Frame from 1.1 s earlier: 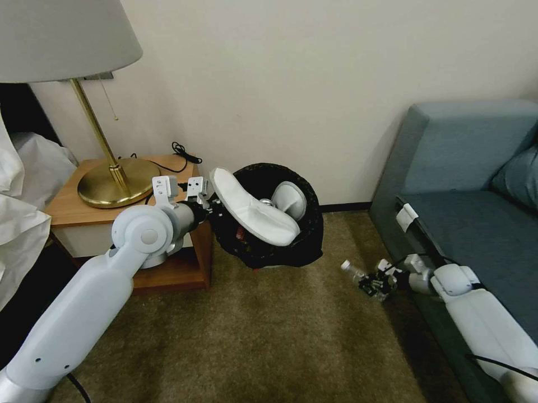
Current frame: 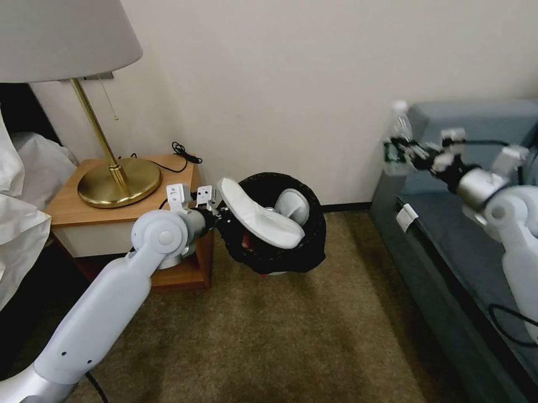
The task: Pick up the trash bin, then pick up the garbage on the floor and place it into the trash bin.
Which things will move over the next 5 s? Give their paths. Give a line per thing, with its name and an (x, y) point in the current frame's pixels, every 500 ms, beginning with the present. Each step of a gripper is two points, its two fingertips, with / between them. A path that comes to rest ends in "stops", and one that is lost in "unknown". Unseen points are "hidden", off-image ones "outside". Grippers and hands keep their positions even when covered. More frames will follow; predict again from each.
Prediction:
trash bin with black liner: (273, 223) (279, 225) (281, 226) (283, 222) (285, 219) (284, 220) (282, 218) (271, 223) (257, 234) (240, 254) (232, 285)
clear plastic water bottle: (397, 141) (335, 147) (297, 168) (291, 184) (292, 188) (288, 195) (288, 196) (278, 201) (263, 213) (249, 231) (243, 261)
robot's left gripper: (233, 211)/(234, 211) (239, 215)/(240, 215) (240, 214)/(240, 214) (240, 210)/(241, 210) (244, 208)/(245, 208) (243, 208)/(244, 208) (241, 208)/(242, 208) (229, 210)/(230, 210) (216, 221)/(217, 221) (196, 244)/(196, 244) (188, 272)/(189, 272)
robot's right gripper: (401, 141)/(396, 142) (335, 142)/(331, 143) (294, 167)/(290, 169) (288, 180)/(284, 183) (299, 182)/(285, 189) (313, 168)/(284, 179) (333, 153)/(302, 162) (381, 172)/(346, 177) (398, 188)/(361, 193) (408, 201)/(368, 205) (404, 227)/(362, 232)

